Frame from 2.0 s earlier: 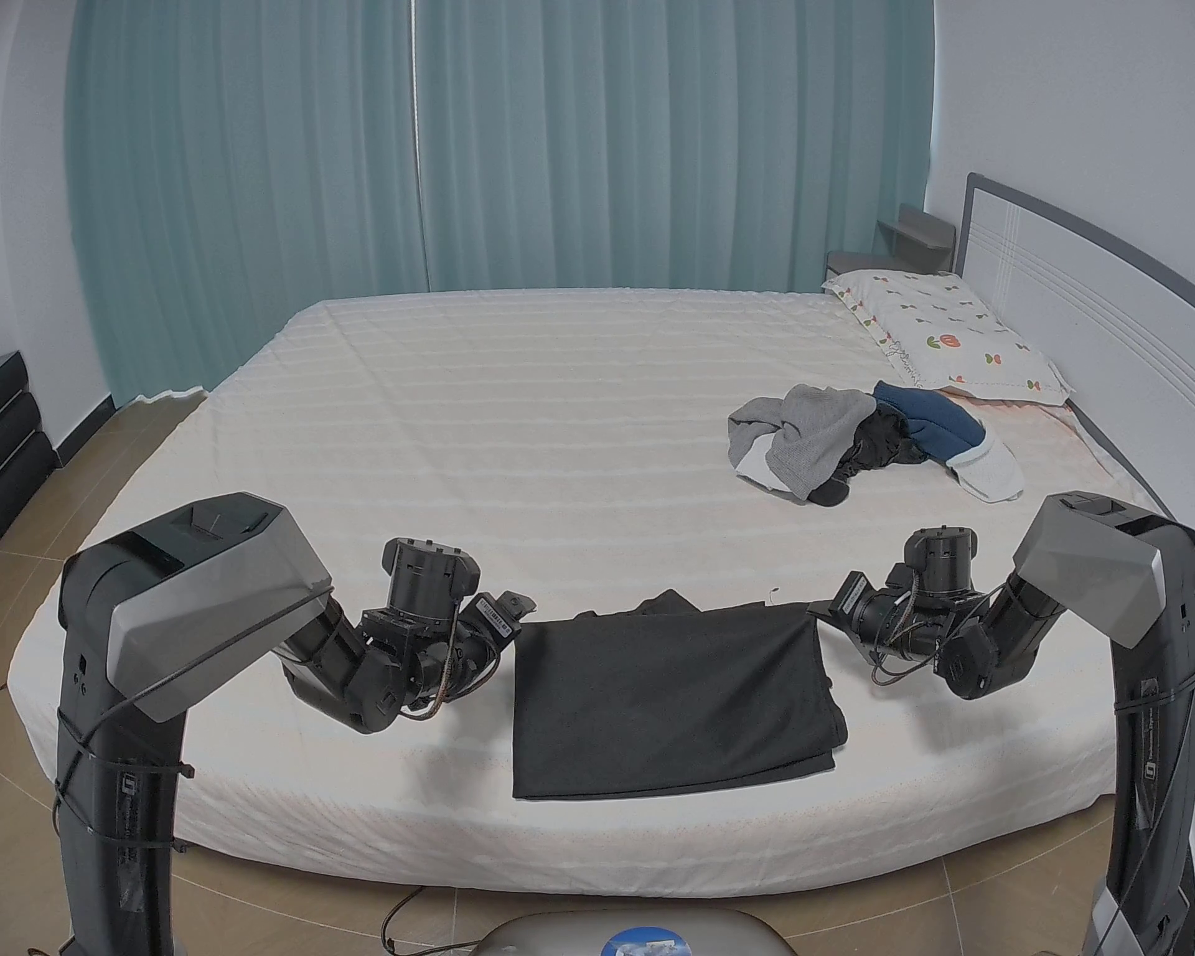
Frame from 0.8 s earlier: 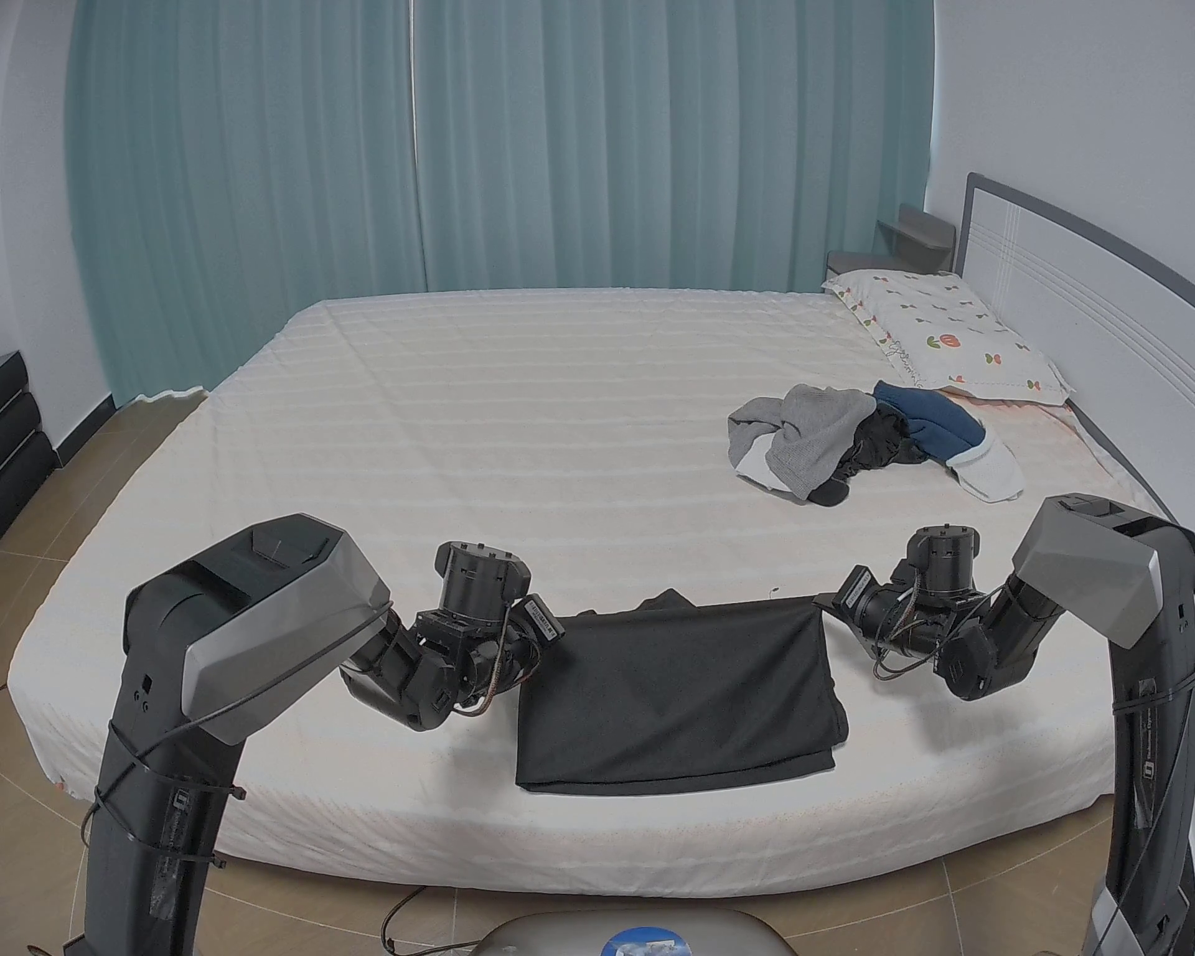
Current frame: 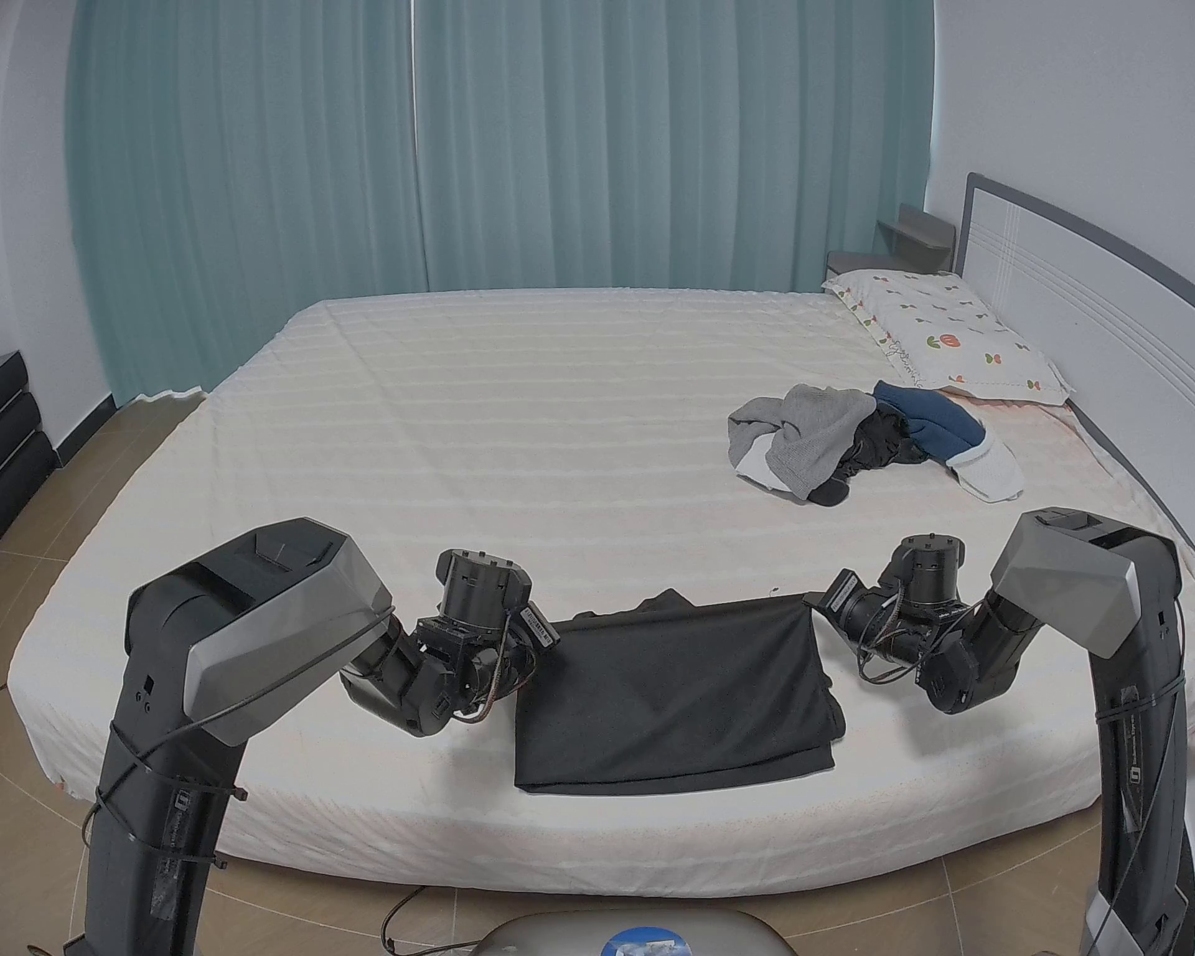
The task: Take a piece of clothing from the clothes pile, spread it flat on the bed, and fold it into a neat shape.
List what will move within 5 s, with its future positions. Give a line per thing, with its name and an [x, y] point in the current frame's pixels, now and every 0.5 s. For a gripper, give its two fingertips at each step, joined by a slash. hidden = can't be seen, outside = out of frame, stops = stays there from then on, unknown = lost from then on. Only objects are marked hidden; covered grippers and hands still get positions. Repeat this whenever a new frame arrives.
black folded shirt: [672, 696] [672, 697] [672, 698] [672, 698] [673, 698] [674, 698] [674, 698] [674, 698] [663, 700] [627, 710] [627, 710]
robot's left gripper: [524, 639]/[529, 636] [523, 641]/[530, 636] [493, 665]/[555, 618] [480, 672]/[542, 623] [477, 668]/[539, 618] [477, 667]/[539, 617] [478, 668]/[540, 618] [475, 665]/[536, 613] [473, 678]/[536, 627] [444, 696]/[513, 659] [462, 690]/[527, 659]
robot's right gripper: [814, 588]/[816, 591] [809, 592]/[813, 597] [801, 585]/[843, 630] [798, 680]/[854, 707] [832, 728]/[837, 729] [833, 724]/[839, 725] [809, 661]/[870, 678] [873, 626]/[926, 667] [904, 625]/[930, 685] [875, 664]/[901, 723] [856, 678]/[883, 734]

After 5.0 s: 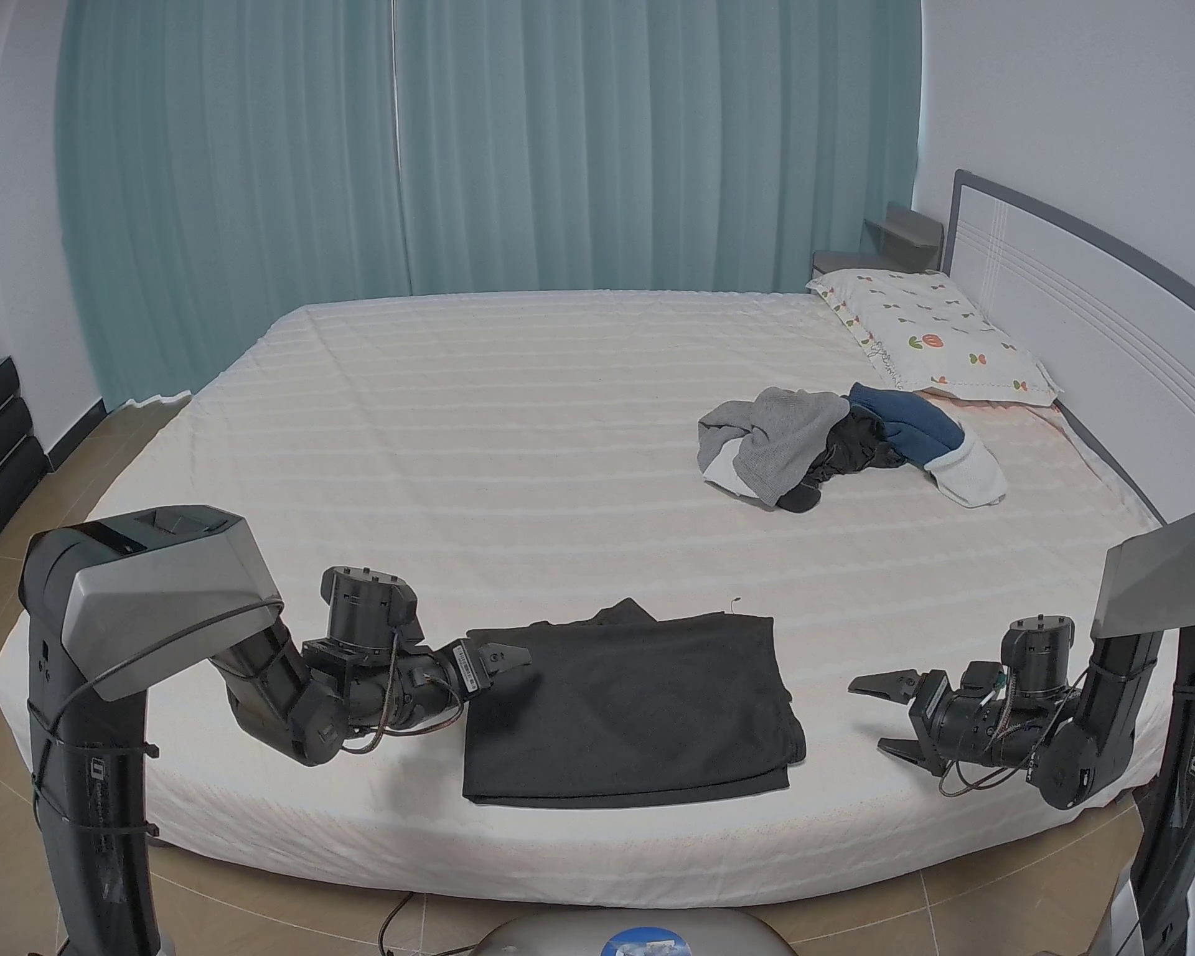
robot's left gripper: [462, 690]/[527, 659] [468, 699]/[535, 671] [499, 696]/[505, 694] [490, 694]/[496, 692] [487, 689]/[492, 687] [480, 688]/[486, 685] [482, 688]/[487, 686] [483, 688]/[489, 686] [489, 692]/[495, 690] [497, 709]/[521, 699] [484, 702]/[555, 666]

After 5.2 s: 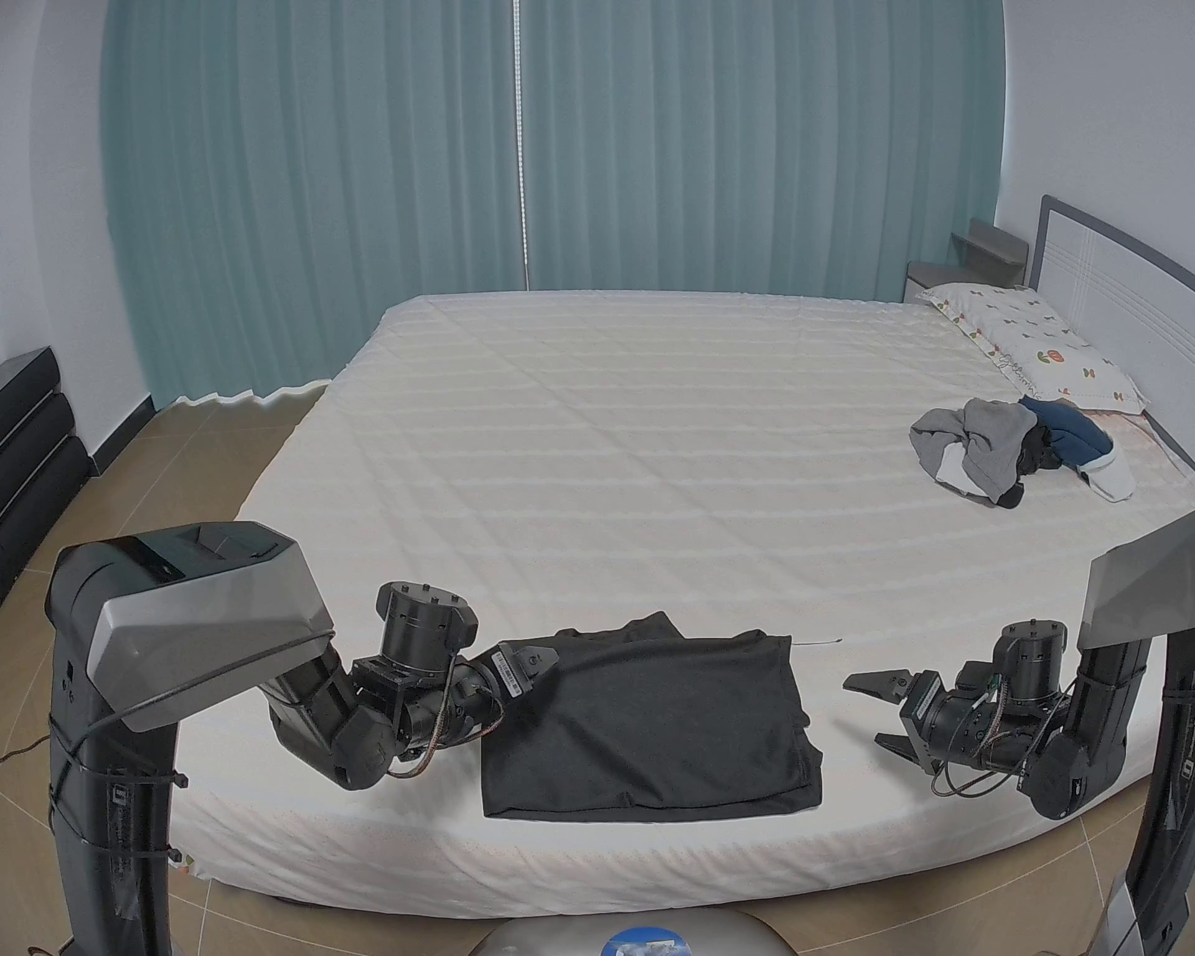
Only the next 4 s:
robot's left gripper: [478, 693]/[547, 653] [402, 598]/[463, 542] [248, 540]/[313, 477] [57, 580]/[114, 556] outside/[22, 663] outside outside/[49, 771] [43, 783]/[127, 829] [59, 796]/[144, 844]
robot's right gripper: [851, 674]/[880, 728] [872, 639]/[908, 686] [957, 566]/[1010, 591] [1060, 612]/[1114, 609] [1102, 771]/[1157, 734] [1160, 791]/outside [1142, 793]/outside [1115, 812]/[1182, 760] [1116, 810]/[1183, 760]

